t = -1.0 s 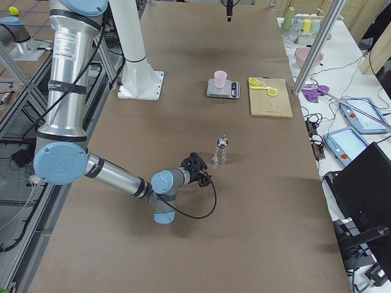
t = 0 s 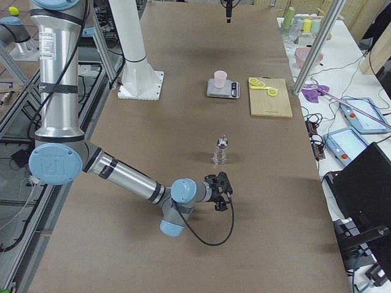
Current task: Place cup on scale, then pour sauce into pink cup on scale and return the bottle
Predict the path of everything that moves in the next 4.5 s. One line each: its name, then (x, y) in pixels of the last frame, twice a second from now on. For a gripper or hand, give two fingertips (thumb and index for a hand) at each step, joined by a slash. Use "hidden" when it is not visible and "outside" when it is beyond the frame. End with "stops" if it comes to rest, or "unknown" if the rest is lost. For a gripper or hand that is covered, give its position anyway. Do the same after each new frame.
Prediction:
human hand: outside outside outside outside outside outside (376, 74)/(373, 64) (382, 87)/(378, 82) outside outside
robot's left gripper: (229, 19)/(228, 25) (228, 19)/(226, 25) (231, 12)/(227, 19) (229, 9)/(226, 16) (227, 7)/(225, 13) (226, 3)/(224, 9) outside/(223, 3) outside/(217, 0) stops
robot's right gripper: (222, 184)/(229, 203) (228, 187)/(233, 207) (232, 190)/(236, 210) (235, 195)/(240, 216) (238, 189)/(244, 209) (220, 174)/(226, 194) (208, 174)/(213, 194) (202, 176)/(207, 196) (200, 176)/(204, 196) (199, 175)/(203, 195)

